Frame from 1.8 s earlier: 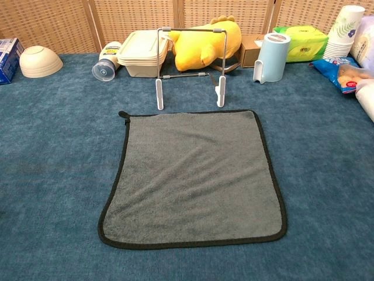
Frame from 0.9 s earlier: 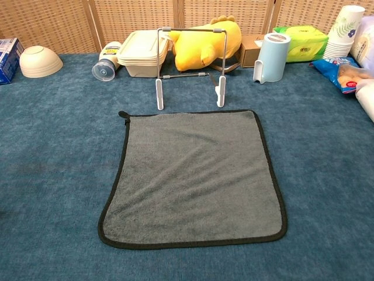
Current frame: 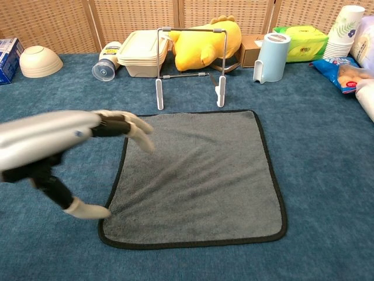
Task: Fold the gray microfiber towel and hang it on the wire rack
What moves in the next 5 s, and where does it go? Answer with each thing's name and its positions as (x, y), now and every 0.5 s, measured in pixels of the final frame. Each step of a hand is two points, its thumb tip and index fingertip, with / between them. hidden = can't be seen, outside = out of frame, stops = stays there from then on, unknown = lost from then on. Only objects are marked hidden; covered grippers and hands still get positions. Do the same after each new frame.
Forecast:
gray and blue microfiber towel: (193, 179) (193, 179) (193, 179) (193, 179) (193, 179) (193, 179) (194, 177) (194, 174) (195, 171) (194, 167) (192, 161)
left robot hand: (109, 214)/(153, 150) (158, 235)/(199, 177) (185, 252)/(223, 195) (196, 249)/(232, 193) (196, 244)/(231, 188) (204, 247)/(237, 189) (207, 239)/(238, 183) (209, 221)/(231, 186) (208, 209)/(222, 192) (207, 195)/(215, 188) (205, 168)/(211, 163)

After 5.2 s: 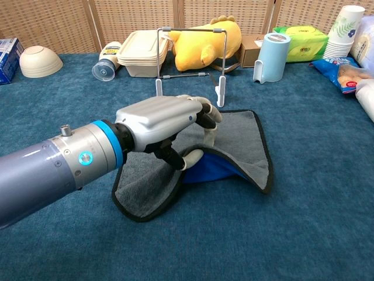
gray and blue microfiber towel: (190, 157) (188, 150) (190, 142) stops
left robot hand: (202, 152)/(208, 147) (192, 132)/(198, 127) (193, 119)/(198, 115) (195, 121)/(199, 115) (196, 123)/(202, 112) (194, 125)/(207, 99) (191, 124)/(207, 94) (194, 125)/(214, 86) (182, 127)/(202, 84) (140, 148)/(166, 108) (127, 162)/(153, 123)

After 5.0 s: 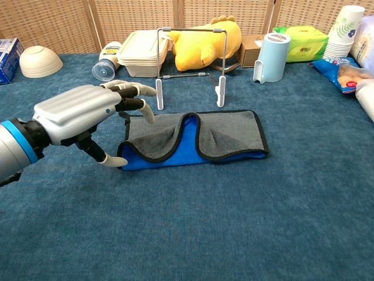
left robot hand: (127, 162)/(153, 123) (144, 164)/(164, 128) (154, 154)/(164, 133) (151, 146)/(152, 135) (147, 133)/(142, 126) (142, 122)/(137, 116) (139, 116)/(134, 109) (142, 114)/(139, 107) (141, 113)/(139, 105) (138, 117)/(142, 91) (135, 119)/(143, 72)

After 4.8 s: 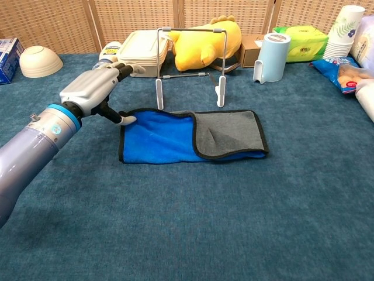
left robot hand: (136, 119)/(145, 71) (132, 120)/(141, 74) (130, 117)/(138, 70) (133, 95)/(140, 44) (35, 105)/(47, 52) outside outside outside outside outside outside
right robot hand: outside outside outside outside outside outside (286, 157)/(251, 92) (251, 167)/(221, 109) (226, 163)/(197, 109) (217, 159)/(191, 106) (221, 144)/(198, 92)

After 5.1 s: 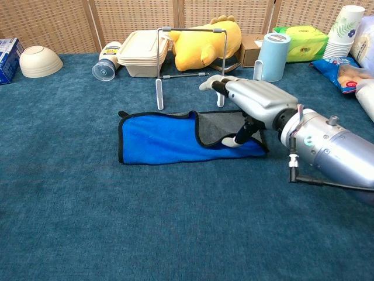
left robot hand: outside outside outside outside outside outside outside outside outside (0, 123)/(28, 78) (44, 126)/(78, 88)
right robot hand: (222, 141)/(200, 88) (223, 147)/(203, 101) (214, 141)/(204, 115) (212, 132)/(211, 120) (221, 121)/(224, 113) (238, 116)/(239, 107) (249, 116)/(241, 94) (261, 110)/(248, 75) (304, 97)/(289, 56) (362, 90)/(347, 45) outside

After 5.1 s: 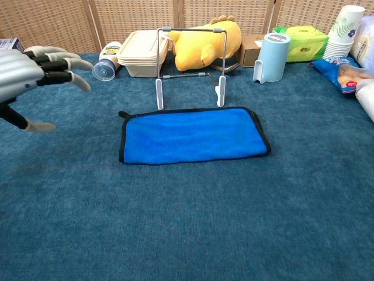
left robot hand: (56, 127)/(90, 90) (90, 136)/(123, 103) (107, 138)/(140, 108) (120, 139)/(153, 109) (131, 137)/(163, 108) (139, 131)/(170, 103) (136, 134)/(165, 105) (127, 138)/(155, 111) (144, 133)/(174, 107) (149, 129)/(175, 107) (148, 124)/(174, 102)

